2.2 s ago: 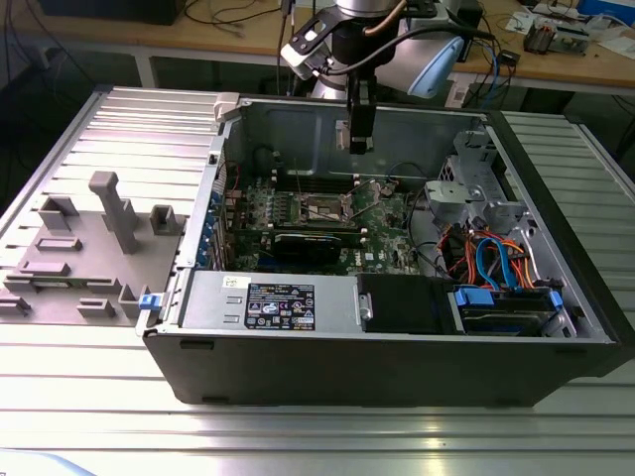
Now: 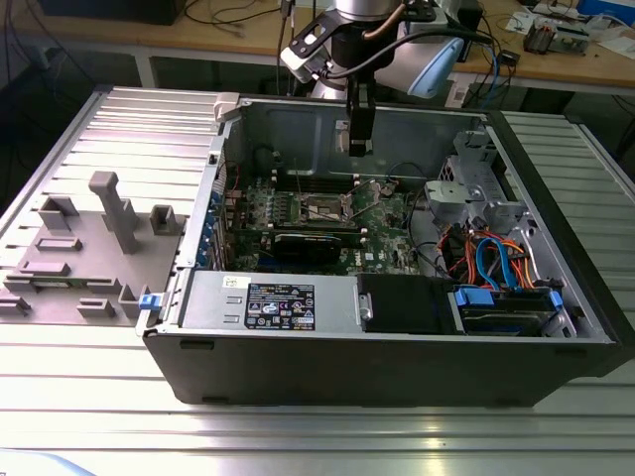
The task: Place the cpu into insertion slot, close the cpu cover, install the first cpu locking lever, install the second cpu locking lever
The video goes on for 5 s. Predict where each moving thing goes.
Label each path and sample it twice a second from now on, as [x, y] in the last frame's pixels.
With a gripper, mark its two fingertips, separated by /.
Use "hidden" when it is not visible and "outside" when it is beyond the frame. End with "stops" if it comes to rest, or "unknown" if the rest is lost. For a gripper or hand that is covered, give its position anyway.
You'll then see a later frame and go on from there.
silver CPU chip: [353, 138] [353, 139] [352, 139] [351, 144] [346, 156] [345, 157] [344, 158] [342, 160] [341, 163] stops
gripper: [356, 154]/[355, 135] [356, 154]/[355, 135] [356, 154]/[355, 136] [355, 160]/[354, 141] [349, 168]/[347, 149] [348, 169]/[345, 150] [348, 169]/[345, 150] [347, 169]/[345, 150] [347, 170]/[344, 151] [342, 176]/[340, 157] [341, 178]/[339, 159]

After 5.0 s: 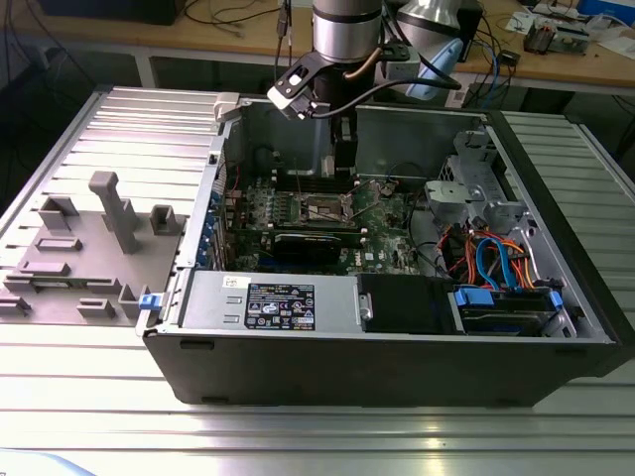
silver CPU chip: [338, 167] [338, 167] [338, 167] [338, 169] [337, 171] [337, 173] [337, 176] [336, 178] stops
gripper: [341, 178]/[339, 159] [341, 179]/[339, 160] [341, 179]/[339, 160] [341, 180]/[339, 161] [340, 185]/[338, 166] [339, 190]/[337, 171] stops

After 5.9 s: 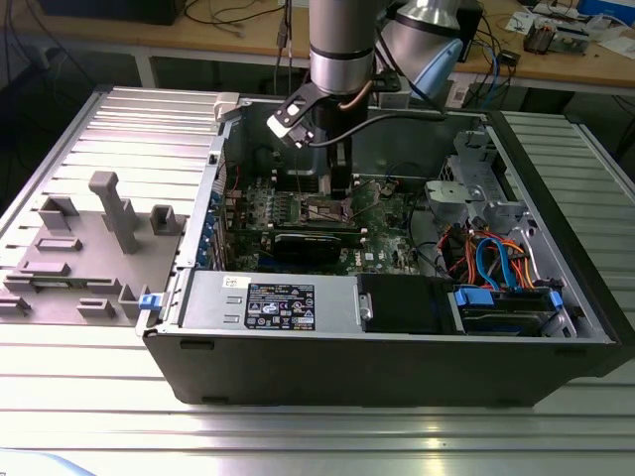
silver CPU chip: [334, 185] [333, 189] [331, 193] [329, 197] [327, 201] [326, 202] [326, 202] stops
gripper: [338, 198]/[336, 179] [334, 204]/[333, 185] [332, 208]/[331, 189] [330, 210]/[329, 191] [328, 213]/[327, 194] [328, 214]/[327, 195] [328, 214]/[327, 195] [328, 214]/[327, 195] [326, 219]/[325, 201] stops

